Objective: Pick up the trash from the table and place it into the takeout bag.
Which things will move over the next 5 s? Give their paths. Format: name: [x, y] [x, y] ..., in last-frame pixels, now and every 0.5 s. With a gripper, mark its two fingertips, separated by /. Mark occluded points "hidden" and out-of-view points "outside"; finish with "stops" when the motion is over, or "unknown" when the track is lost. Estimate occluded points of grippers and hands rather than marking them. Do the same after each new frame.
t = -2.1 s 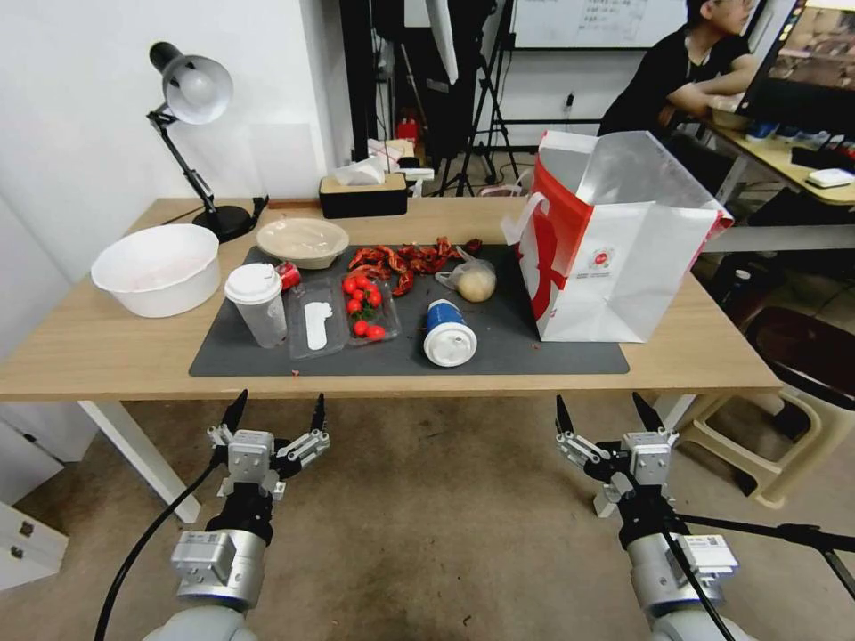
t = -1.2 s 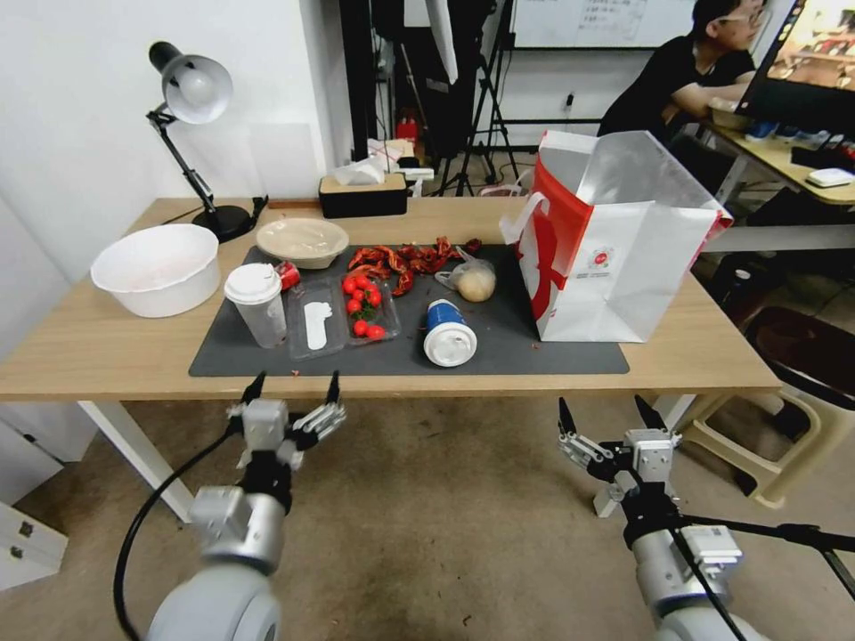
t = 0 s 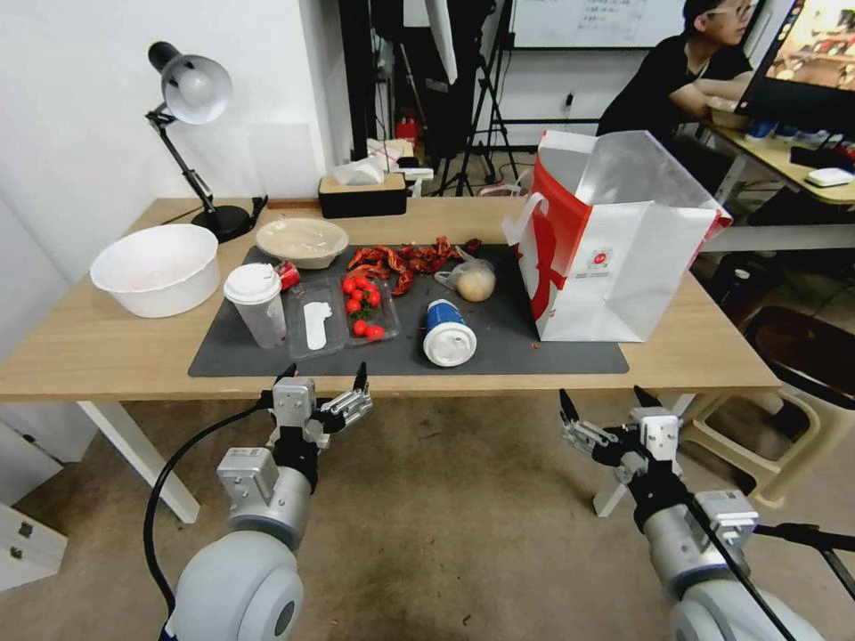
blue paper cup with white lid: [448, 333] [448, 333] [448, 333] [448, 331] [449, 324] [451, 317] [519, 233] [631, 97] hidden hidden hidden
robot's left gripper: [298, 367]/[364, 366] [295, 370]/[361, 368] [284, 376]/[350, 373] [281, 374]/[347, 370] [280, 376]/[346, 371] [281, 379]/[347, 373] stops
robot's right gripper: [632, 385]/[560, 388] [556, 336]/[501, 341] [491, 304]/[437, 307] [477, 320]/[423, 322] [472, 336]/[417, 337] [468, 339]/[428, 339] [508, 222]/[466, 229] [636, 117]/[588, 112] [680, 155]/[610, 148] [635, 142]/[568, 135] [591, 216]/[523, 232]

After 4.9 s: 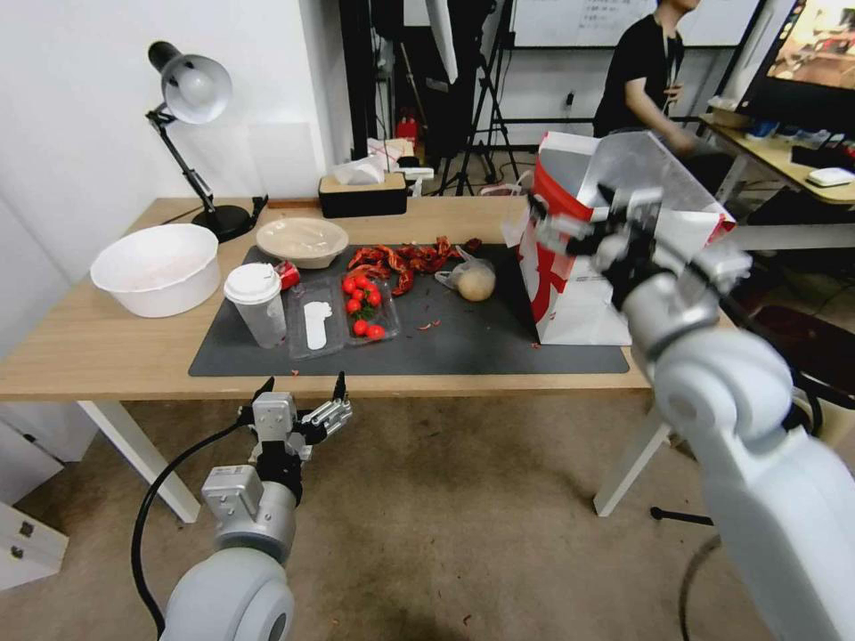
robot's left gripper: [276, 381]/[343, 375] [278, 382]/[344, 376] [273, 384]/[340, 379] [268, 389]/[335, 382] [267, 388]/[334, 381] [263, 388]/[331, 380] stops
robot's right gripper: [595, 198]/[526, 210] [583, 314]/[517, 333] [575, 389]/[513, 402] [564, 390]/[504, 402] [542, 359]/[484, 373] [503, 316]/[446, 330] [510, 286]/[452, 292] [509, 267]/[455, 271] [500, 265]/[449, 266] [500, 275]/[452, 276] [500, 280]/[453, 280]

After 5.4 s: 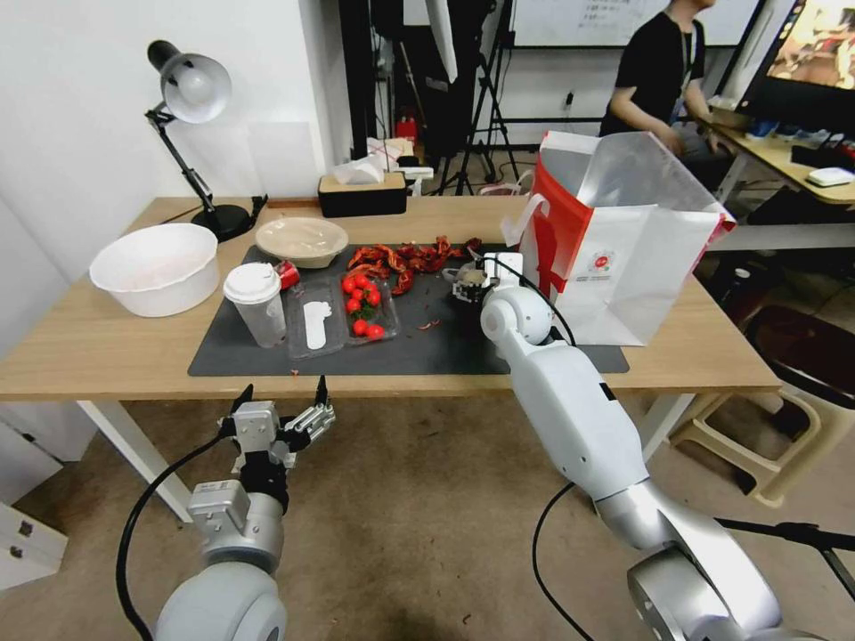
bun in clear plastic bag: [473, 279] [477, 275] [483, 261] [491, 250] [562, 202] [633, 155] hidden hidden hidden hidden hidden
robot's right gripper: [501, 284]/[461, 282] [490, 283]/[474, 282] [491, 277]/[486, 277] [475, 265]/[470, 267] [619, 109]/[613, 109] [664, 137]/[647, 137] [691, 143]/[633, 145] [703, 152]/[626, 157] [685, 132]/[607, 133] [634, 230]/[558, 238] [616, 347]/[545, 353]

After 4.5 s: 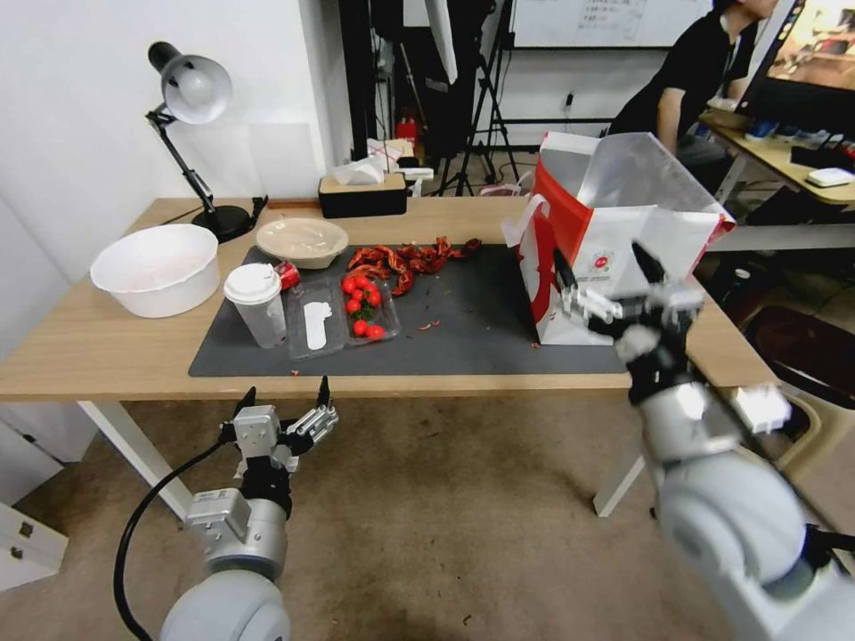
robot's left gripper: [257, 390]/[326, 379] [258, 392]/[327, 382] [257, 393]/[326, 383] [256, 393]/[325, 383] [255, 394]/[324, 383] [254, 394]/[323, 383] [253, 389]/[322, 378] [238, 359]/[299, 340] [231, 340]/[290, 325] [228, 331]/[285, 318] [228, 315]/[284, 303]
robot's right gripper: [634, 230]/[558, 238] [616, 347]/[545, 353] [595, 376]/[528, 381] [587, 385]/[521, 390] [578, 393]/[513, 398] [575, 394]/[510, 400] [573, 394]/[509, 401] [575, 387]/[510, 396] [573, 384]/[509, 391] stops

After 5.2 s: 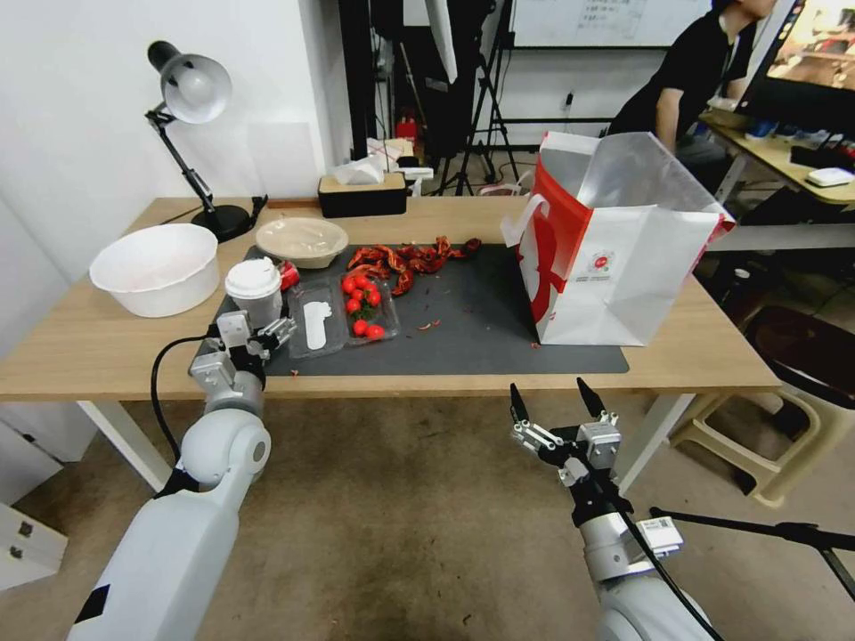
white lidded cup: [258, 299] [251, 296] [267, 218] [398, 148] [529, 77] [592, 102] [639, 131] [630, 146] [622, 161] [616, 174] hidden
robot's left gripper: [231, 315]/[286, 302] [244, 310]/[273, 302] [276, 223]/[281, 223] [385, 158]/[386, 158] [539, 91]/[539, 91] [600, 106]/[601, 106] [623, 130]/[633, 147] [603, 118]/[630, 166] [577, 116]/[611, 169] [569, 127]/[600, 180] [575, 135]/[599, 190]
robot's right gripper: [576, 380]/[512, 387] [576, 380]/[512, 387] [565, 371]/[502, 379] [564, 369]/[501, 378] [562, 375]/[499, 384] [566, 377]/[502, 387] [567, 378]/[503, 389] [565, 377]/[501, 388] [562, 382]/[499, 393] stops

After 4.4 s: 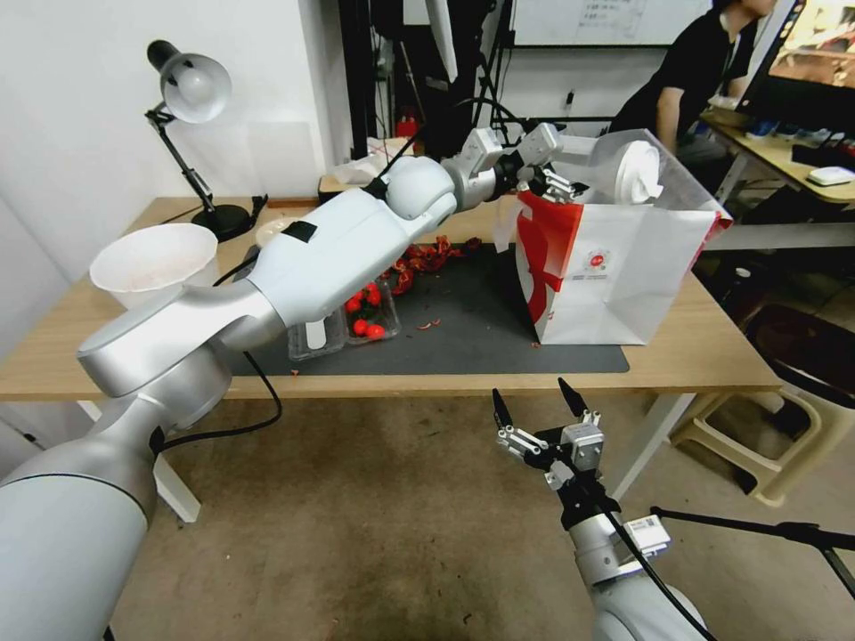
robot's left gripper: [569, 128]/[600, 180] [576, 134]/[601, 188] [578, 134]/[597, 191] [577, 120]/[605, 173] [474, 116]/[534, 132] [339, 203]/[398, 212] [262, 304]/[325, 306] [226, 355]/[292, 348] [222, 373]/[286, 363] [226, 275]/[285, 289] [234, 252]/[277, 289]
robot's right gripper: [557, 381]/[495, 392] [559, 381]/[496, 392] [558, 379]/[495, 390] [557, 380]/[495, 391] [559, 385]/[496, 395] [565, 389]/[501, 400] [576, 384]/[510, 393] [584, 383]/[517, 390] [587, 387]/[519, 393] [587, 385]/[519, 392] [576, 378]/[510, 387]

